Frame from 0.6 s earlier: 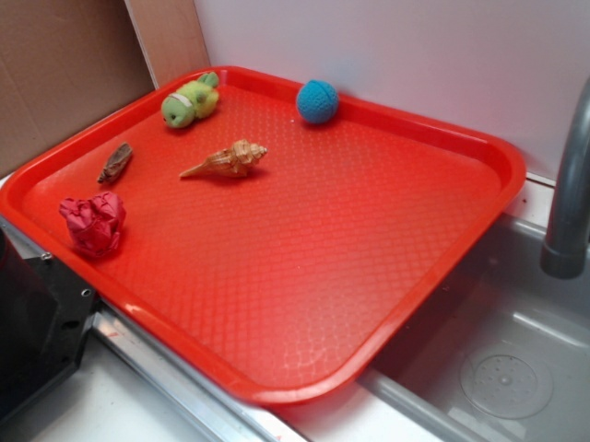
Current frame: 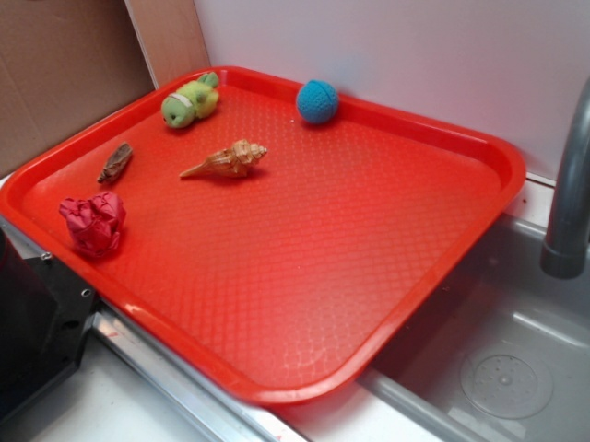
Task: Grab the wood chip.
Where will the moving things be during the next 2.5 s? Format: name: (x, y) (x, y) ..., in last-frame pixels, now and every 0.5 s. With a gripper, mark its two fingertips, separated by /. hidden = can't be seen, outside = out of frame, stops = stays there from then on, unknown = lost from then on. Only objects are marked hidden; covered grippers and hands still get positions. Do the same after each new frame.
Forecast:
brown wood chip: (115, 163) (115, 163) (115, 163) (115, 163) (107, 167) (106, 110)
robot's right gripper: outside (81, 61)/(141, 62) (88, 129)/(147, 128) (97, 169)/(153, 166) (99, 187)/(131, 184) (107, 127)/(136, 125)

